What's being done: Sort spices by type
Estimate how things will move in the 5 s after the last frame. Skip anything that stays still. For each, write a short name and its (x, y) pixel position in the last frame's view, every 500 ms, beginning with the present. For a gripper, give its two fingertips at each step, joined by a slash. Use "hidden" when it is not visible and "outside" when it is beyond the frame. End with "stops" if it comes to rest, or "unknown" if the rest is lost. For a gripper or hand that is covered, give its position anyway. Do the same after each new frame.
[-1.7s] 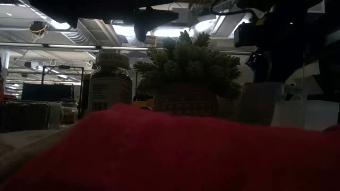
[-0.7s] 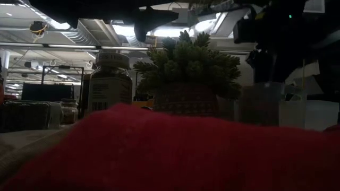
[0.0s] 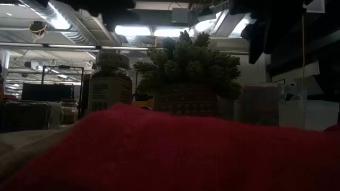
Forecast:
robot's left gripper: (139, 20)/(135, 9) (112, 57)/(106, 52) (113, 57)/(109, 53) (114, 65)/(111, 59) (104, 73)/(100, 67) (101, 78)/(97, 73) (100, 77)/(95, 70) (100, 77)/(96, 71) (98, 81)/(93, 76) (98, 83)/(93, 78) (100, 87)/(95, 83)

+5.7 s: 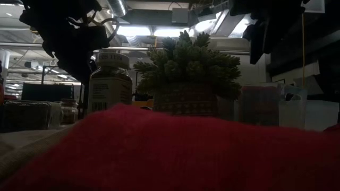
robot's left gripper: (102, 94)/(98, 92) (121, 72)/(120, 67) (132, 60)/(135, 58) (121, 76)/(126, 76) (119, 97)/(124, 98) (117, 99)/(124, 99) (118, 89)/(126, 89) (109, 70)/(117, 68) (80, 67)/(82, 60) (76, 68)/(76, 60) (75, 83)/(73, 80)

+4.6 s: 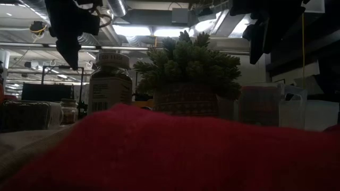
small glass jar of brown spice: (69, 112) (69, 112) (69, 112) (69, 112) (72, 110) (77, 108) (80, 106) hidden (25, 45) hidden hidden
robot's left gripper: (76, 70)/(76, 63) (75, 87)/(72, 84) (74, 98)/(72, 98) (67, 108)/(63, 108) (71, 114)/(69, 115) (72, 114)/(70, 114) (96, 97)/(96, 95) (123, 78)/(124, 73) (69, 64)/(65, 53) outside outside

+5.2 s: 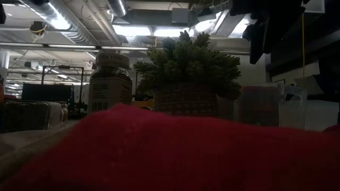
robot's left gripper: outside outside outside outside outside (65, 45)/(67, 38) (79, 62)/(83, 61) (73, 81)/(77, 82) (58, 96)/(63, 97) (55, 106)/(61, 108) (62, 109)/(69, 110)
robot's right gripper: (268, 53)/(256, 63) (268, 53)/(256, 63) (268, 53)/(256, 63) (268, 53)/(256, 63) (268, 53)/(256, 63) (266, 52)/(253, 62) (266, 52)/(253, 62) (265, 51)/(252, 62) stops

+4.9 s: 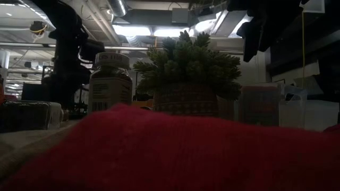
small glass jar of pale spice: (62, 112) (64, 111) (69, 109) (85, 94) (76, 67) hidden hidden hidden hidden hidden hidden
robot's left gripper: (58, 109)/(65, 110) (62, 110)/(68, 111) (69, 107)/(75, 106) (87, 95)/(92, 91) (79, 73)/(83, 67) (33, 40)/(36, 25) outside outside outside outside outside

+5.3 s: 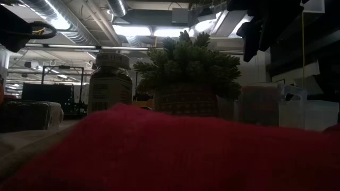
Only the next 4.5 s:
robot's left gripper: outside outside outside (48, 56)/(44, 41) (87, 46)/(90, 25) (105, 58)/(115, 40) (119, 56)/(131, 37) (121, 55)/(129, 38) (125, 55)/(128, 40) (124, 67)/(124, 56)
robot's right gripper: (264, 50)/(250, 61) (264, 50)/(250, 61) (257, 46)/(244, 58) (248, 41)/(236, 54) stops

